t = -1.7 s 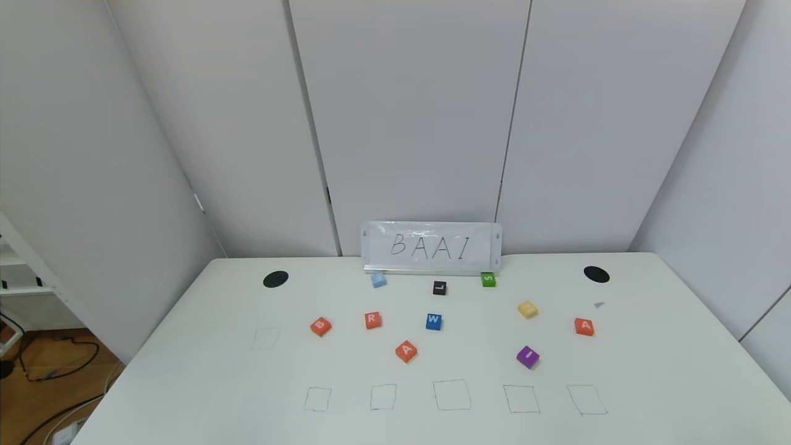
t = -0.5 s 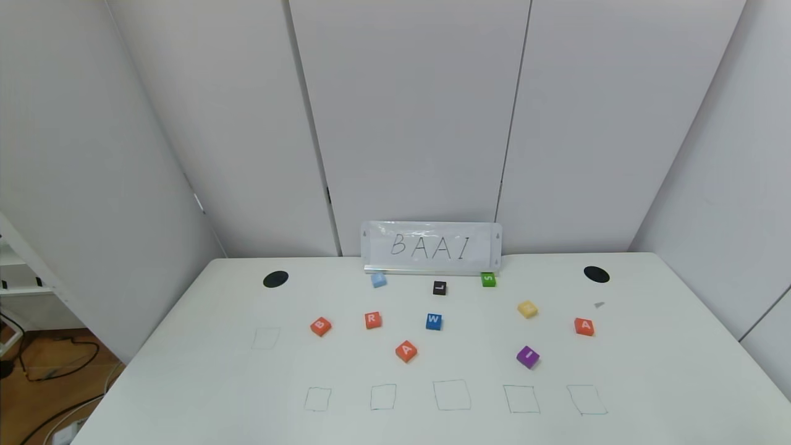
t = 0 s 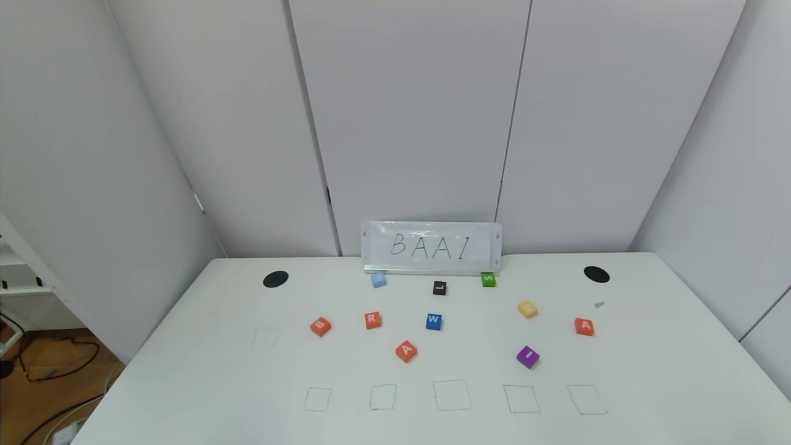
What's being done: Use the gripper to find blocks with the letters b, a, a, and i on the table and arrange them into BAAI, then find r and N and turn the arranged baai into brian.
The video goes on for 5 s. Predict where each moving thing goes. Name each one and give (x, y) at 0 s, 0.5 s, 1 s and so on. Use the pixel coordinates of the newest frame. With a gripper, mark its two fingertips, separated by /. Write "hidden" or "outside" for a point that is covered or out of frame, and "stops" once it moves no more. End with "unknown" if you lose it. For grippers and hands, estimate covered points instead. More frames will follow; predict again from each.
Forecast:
robot's left gripper: outside outside outside/(13, 337) (23, 220)/(123, 217) (151, 201)/(228, 201) (218, 244)/(286, 237) (268, 301)/(331, 282) (293, 321)/(349, 298) (294, 326)/(344, 302) (295, 334)/(343, 309) (295, 338)/(342, 313)
robot's right gripper: outside outside (776, 271)/outside (763, 258)/outside (669, 250)/(743, 249) (627, 257)/(694, 259) (617, 261)/(682, 263) (617, 263)/(681, 266) (614, 267)/(678, 269) stops

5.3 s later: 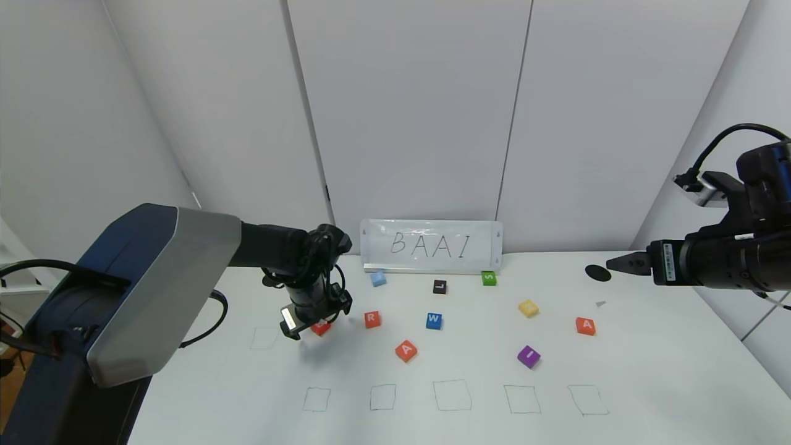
red letter B block: (321, 326) (321, 326) (321, 326) (322, 326) (323, 326) (315, 319) (300, 313) (298, 339) hidden hidden hidden
robot's left gripper: (298, 338)/(343, 313) (299, 338)/(343, 313) (301, 339)/(342, 316) (315, 333)/(329, 325) (315, 332)/(329, 325) (306, 323)/(321, 316) (289, 319)/(307, 314) (288, 342)/(306, 339) (286, 378)/(305, 378) (298, 395)/(316, 395) (300, 402)/(317, 403)

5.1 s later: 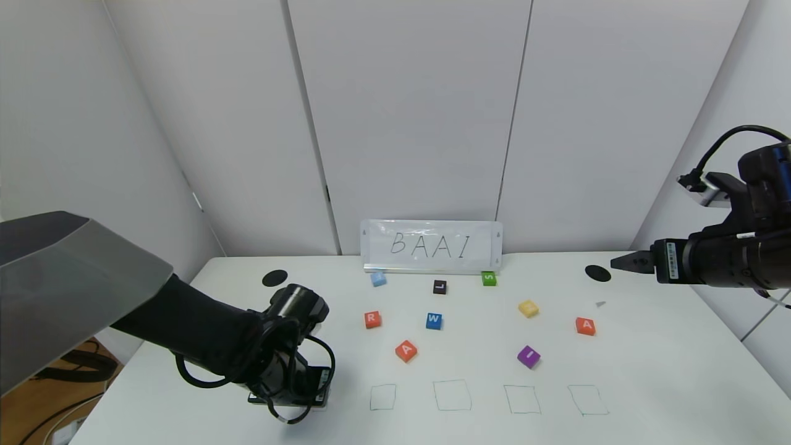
robot's left gripper: (300, 403)/(317, 404) (303, 405)/(320, 406) (303, 409)/(320, 410) (307, 404)/(324, 405) (306, 406)/(323, 407) (305, 406)/(322, 407) (304, 405)/(321, 406) (304, 406)/(321, 406) (294, 406)/(330, 408) (288, 403)/(337, 405) (283, 386)/(338, 388)

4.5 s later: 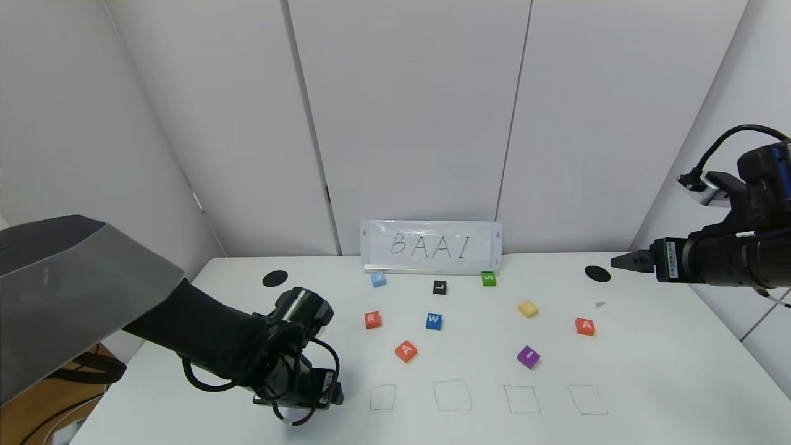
robot's left gripper: (288, 402)/(337, 405) (282, 385)/(337, 387) (278, 356)/(337, 357) (287, 324)/(347, 325) (309, 304)/(370, 306) (337, 301)/(399, 297) (381, 320)/(437, 307) (380, 344)/(432, 329) (375, 353)/(424, 339) stops
robot's right gripper: (619, 267)/(682, 271) (621, 265)/(685, 270) (620, 267)/(684, 271) (618, 271)/(681, 275) (618, 272)/(681, 276) (618, 272)/(681, 276) (618, 272)/(681, 277) (616, 275)/(678, 279) (612, 280)/(674, 284) stops

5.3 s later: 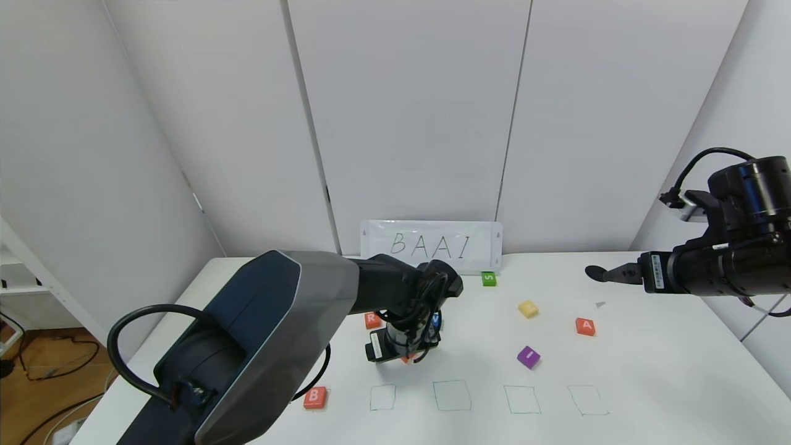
robot's left gripper: (377, 360)/(425, 347) (374, 358)/(421, 344) (373, 360)/(421, 345) (376, 363)/(423, 347) (374, 365)/(419, 345) (373, 368)/(418, 347) (377, 372)/(422, 351) (378, 373)/(424, 352) (376, 372)/(422, 351) (389, 367)/(412, 357) (394, 366)/(407, 360)

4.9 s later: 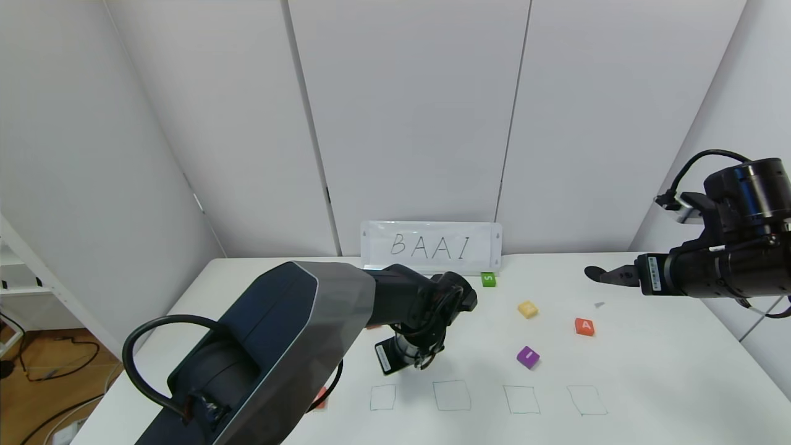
robot's left gripper: (394, 366)/(407, 360) (391, 366)/(404, 360) (382, 357)/(396, 351) (372, 353)/(388, 349) (365, 374)/(383, 373) (368, 383)/(385, 383) (366, 401)/(384, 402) (371, 405)/(388, 406) stops

